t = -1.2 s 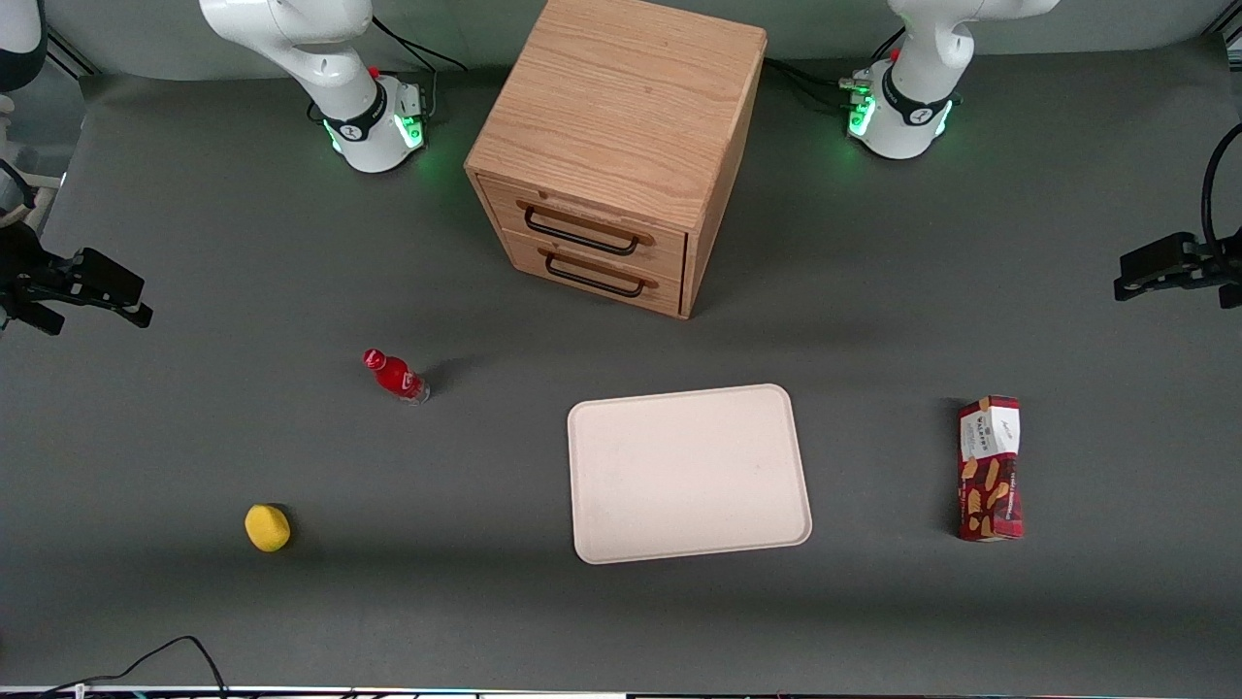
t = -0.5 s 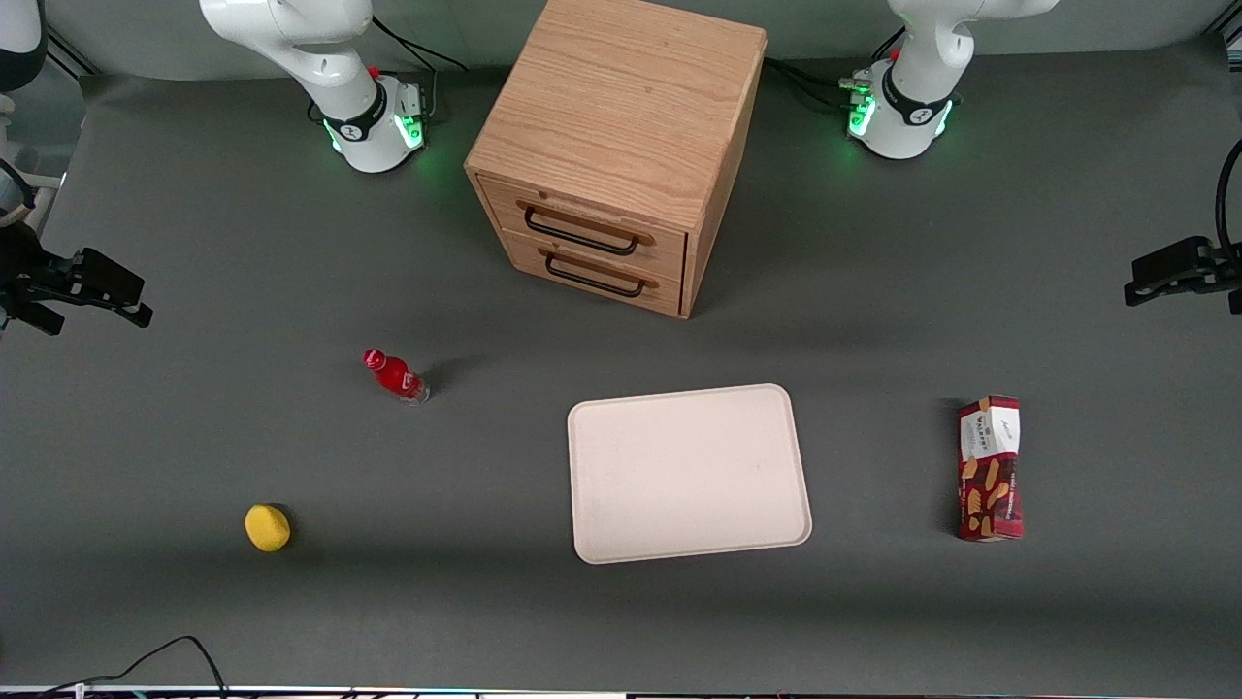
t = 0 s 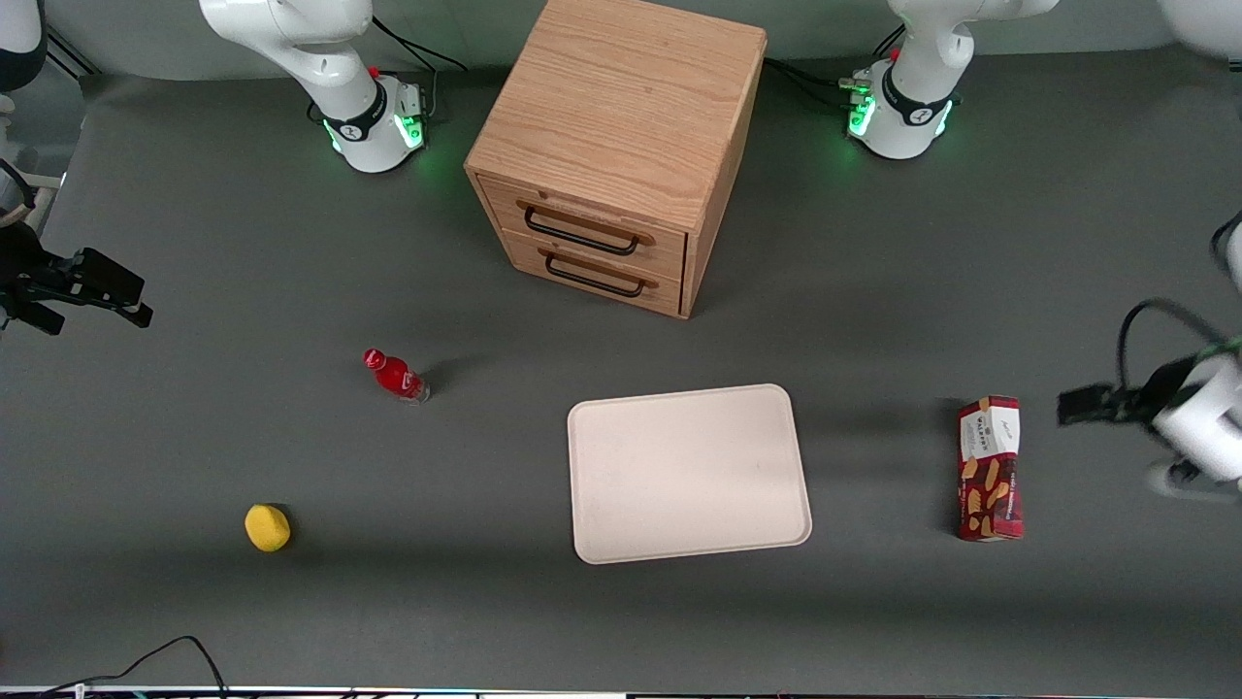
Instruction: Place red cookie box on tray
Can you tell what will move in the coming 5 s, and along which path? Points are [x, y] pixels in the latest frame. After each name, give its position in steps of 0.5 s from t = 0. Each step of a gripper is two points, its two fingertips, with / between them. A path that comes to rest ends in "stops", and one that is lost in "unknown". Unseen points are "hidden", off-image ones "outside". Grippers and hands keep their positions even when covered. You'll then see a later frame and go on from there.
red cookie box: [990, 468] [990, 468] [996, 471] [1003, 474] [1006, 456] [954, 407] [835, 401] [769, 432] [755, 446] stops
gripper: [1062, 419]/[1143, 426] [991, 490]/[1059, 502] [978, 492]/[1040, 509] [998, 493]/[1024, 500] [1006, 485]/[1015, 487] [976, 425]/[986, 424] [822, 417]/[831, 415] [769, 462]/[777, 461] [755, 469]/[763, 468] [755, 471]/[761, 471] [745, 468]/[792, 463]

